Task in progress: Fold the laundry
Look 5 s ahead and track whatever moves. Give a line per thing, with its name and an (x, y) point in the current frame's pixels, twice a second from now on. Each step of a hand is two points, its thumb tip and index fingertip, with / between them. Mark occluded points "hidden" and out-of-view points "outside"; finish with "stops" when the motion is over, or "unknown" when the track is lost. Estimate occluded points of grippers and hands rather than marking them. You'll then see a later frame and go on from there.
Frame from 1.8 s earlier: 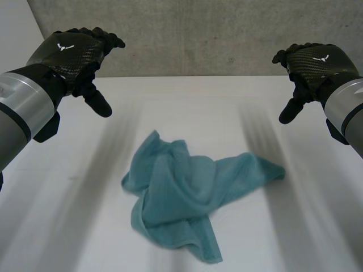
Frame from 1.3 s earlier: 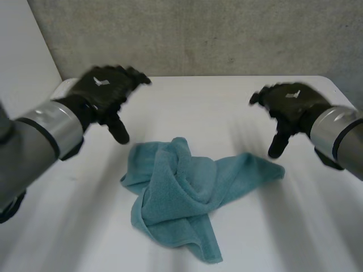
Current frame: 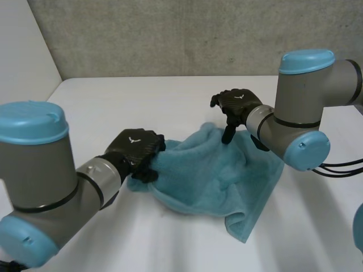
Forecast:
teal towel: (213, 176) (207, 174) (201, 169) (210, 149) (226, 127) (224, 133) (229, 144) (212, 124) (199, 87) (199, 98) (199, 109)
left robot hand: (154, 177)/(163, 148) (123, 162)/(135, 126) (112, 171)/(126, 130) (126, 190)/(137, 145) (144, 204)/(149, 157) (150, 209)/(155, 174) (150, 172)/(152, 154) (104, 99)/(108, 88) (91, 50)/(96, 35) (87, 95)/(94, 72) (83, 141)/(92, 109)
right robot hand: (225, 141)/(212, 105) (224, 197)/(213, 155) (234, 189)/(225, 161) (257, 116)/(250, 100) (276, 48)/(270, 33) (271, 58)/(265, 42) (283, 91)/(275, 76) (301, 93)/(292, 80) (304, 38)/(298, 25) (297, 52)/(290, 37) (290, 65)/(282, 49)

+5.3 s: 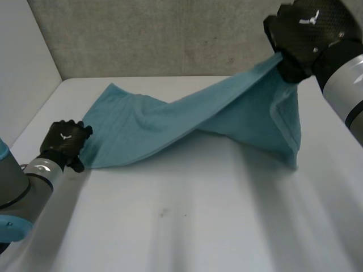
teal towel: (199, 116) (207, 119) (215, 122) (218, 128) (202, 147) (189, 146) (186, 71) (187, 42) (193, 82) (198, 122) (202, 130)
left robot hand: (81, 169)/(91, 131) (116, 178)/(125, 139) (150, 188)/(159, 147) (167, 192)/(175, 152) (111, 172)/(118, 148) (65, 140)/(69, 129) (56, 59)/(59, 49) (57, 33)/(60, 22) (73, 91)/(78, 74) (90, 148)/(97, 126) (99, 166)/(104, 146)
right robot hand: (286, 74)/(277, 56) (298, 59)/(289, 40) (309, 45)/(301, 25) (319, 47)/(311, 26) (321, 112)/(311, 95) (322, 150)/(311, 137) (318, 83)/(310, 68) (316, 62)/(310, 47) (317, 111)/(312, 97) (317, 159)/(314, 147) (337, 153)/(337, 141)

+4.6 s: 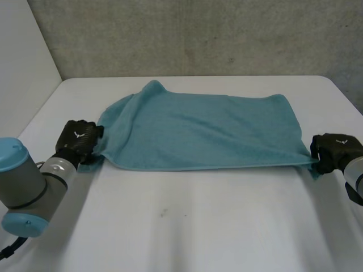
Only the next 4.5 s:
teal towel: (200, 130) (203, 130) (208, 134) (205, 154) (203, 156) (201, 158) (199, 160) (196, 140) (197, 140) (197, 143)
left robot hand: (94, 160)/(101, 136) (100, 167)/(104, 148) (58, 151)/(64, 139) (71, 154)/(81, 139) (67, 161)/(78, 145) (63, 168)/(75, 151) (59, 175)/(73, 157) (88, 124)/(97, 112) (97, 117)/(107, 81) (99, 120)/(111, 65)
right robot hand: (318, 169)/(314, 157) (342, 148)/(343, 137) (362, 160)/(357, 150) (343, 154)/(332, 142) (346, 161)/(334, 148) (350, 168)/(336, 154) (353, 175)/(339, 160) (308, 128)/(301, 117) (312, 117)/(306, 84) (322, 116)/(316, 66)

